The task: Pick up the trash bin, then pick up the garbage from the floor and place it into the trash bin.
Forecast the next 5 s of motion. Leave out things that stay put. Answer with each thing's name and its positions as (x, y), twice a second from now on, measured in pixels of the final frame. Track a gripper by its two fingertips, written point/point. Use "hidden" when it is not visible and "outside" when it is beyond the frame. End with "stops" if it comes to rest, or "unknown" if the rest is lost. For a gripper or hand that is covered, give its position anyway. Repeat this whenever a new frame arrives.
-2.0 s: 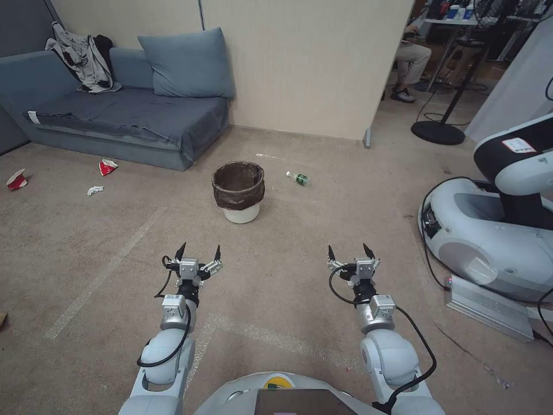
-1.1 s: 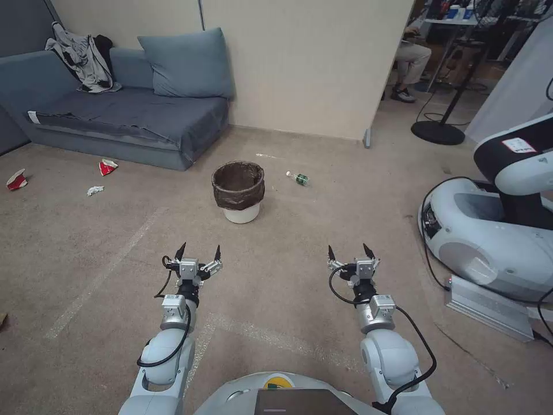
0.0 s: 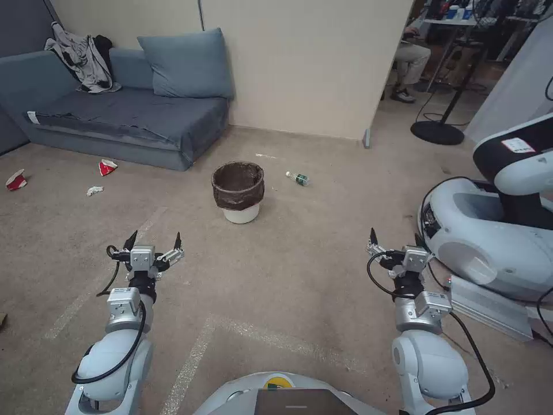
trash bin with dark liner: (239, 192) (239, 192) (239, 192) (238, 193) (237, 199) (236, 210) (233, 225) (230, 246) (226, 267) (223, 284) (223, 286)
clear plastic bottle with green label: (299, 179) (299, 179) (299, 179) (300, 180) (299, 185) (302, 192) (304, 203) (307, 217) (310, 231) (312, 243) (313, 245)
robot's left gripper: (137, 233)/(180, 232) (144, 237)/(186, 236) (141, 235)/(184, 234) (141, 234)/(184, 233) (141, 234)/(184, 233) (141, 234)/(184, 233) (141, 234)/(184, 234) (140, 234)/(183, 233) (139, 235)/(182, 234) (139, 234)/(182, 233) (150, 229)/(190, 229)
robot's right gripper: (414, 236)/(373, 230) (401, 244)/(361, 240) (400, 245)/(360, 242) stops

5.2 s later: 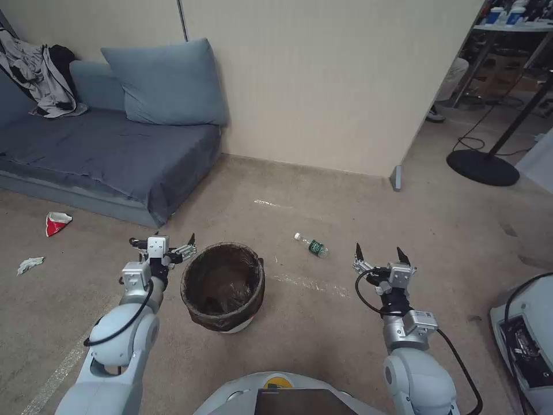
trash bin with dark liner: (223, 287) (223, 287) (223, 287) (223, 287) (222, 287) (223, 287) (222, 280) (213, 262) (208, 248) stops
clear plastic bottle with green label: (313, 246) (313, 246) (313, 246) (313, 246) (313, 246) (313, 246) (313, 246) (313, 246) (313, 246) (313, 246) (316, 262)
robot's left gripper: (159, 233)/(196, 233) (173, 247)/(206, 248) (184, 261)/(215, 261) (178, 264)/(209, 263) (179, 269)/(208, 267) (188, 269)/(202, 268) (194, 266)/(198, 266) (178, 242)/(179, 241) (166, 233)/(168, 232) (170, 231)/(171, 231) (172, 232)/(174, 232)
robot's right gripper: (396, 249)/(358, 245) (395, 252)/(357, 247) (392, 254)/(355, 249) (388, 254)/(352, 249) (386, 256)/(350, 251) (385, 256)/(349, 251) (386, 255)/(351, 250) (391, 252)/(355, 246) (393, 249)/(356, 243) stops

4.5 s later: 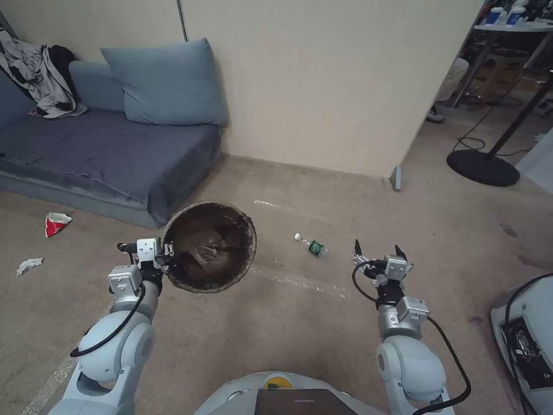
clear plastic bottle with green label: (313, 246) (316, 262) (318, 279) (321, 294) (323, 309) stops
robot's right gripper: (395, 247)/(357, 241) (394, 246)/(356, 240) (392, 246)/(355, 241) (391, 246)/(353, 241) (377, 250)/(343, 251) (359, 262)/(331, 272) (353, 277)/(330, 290) (342, 295)/(321, 309) (333, 305)/(312, 317) (329, 309)/(308, 321) (330, 312)/(309, 323)

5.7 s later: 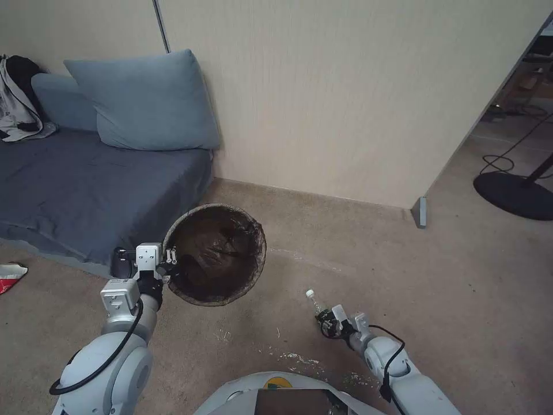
clear plastic bottle with green label: (322, 313) (334, 277) (325, 236) (295, 217) (250, 233) (230, 250) (227, 263) (225, 275) stops
robot's right gripper: (324, 317)/(316, 321) (336, 282)/(329, 285) (335, 228)/(327, 232) (294, 217)/(286, 224) (252, 241)/(244, 251) (233, 250)/(225, 260) (239, 239)/(219, 263) (262, 214)/(234, 240) (316, 190)/(283, 204) (369, 213)/(331, 218) (400, 230)/(359, 232)

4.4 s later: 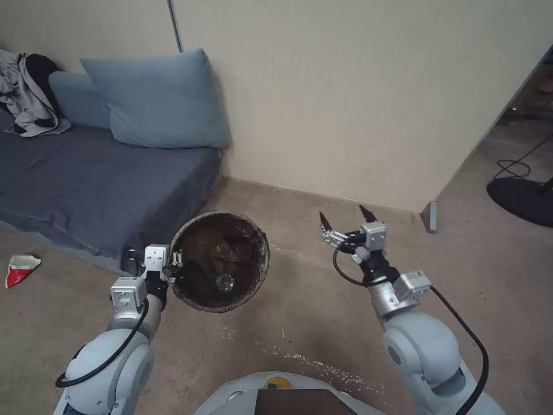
robot's right gripper: (358, 207)/(321, 214) (397, 227)/(356, 229) (414, 243)/(371, 245) (422, 249)/(377, 249) (419, 250)/(375, 251) (416, 252)/(373, 253) (414, 253)/(371, 254) (415, 252)/(373, 253) (416, 253)/(373, 253) (417, 254)/(375, 253) (422, 255)/(379, 252)

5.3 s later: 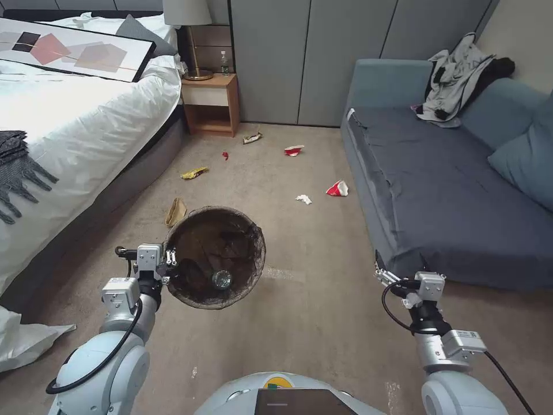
robot's right gripper: (419, 255)/(377, 252) (416, 255)/(374, 253) (414, 256)/(372, 254) (413, 257)/(372, 254) (412, 257)/(371, 254) (407, 258)/(366, 257) (373, 261)/(341, 268) (339, 270)/(314, 282) (329, 289)/(306, 298) (330, 301)/(307, 308) (329, 307)/(307, 311)

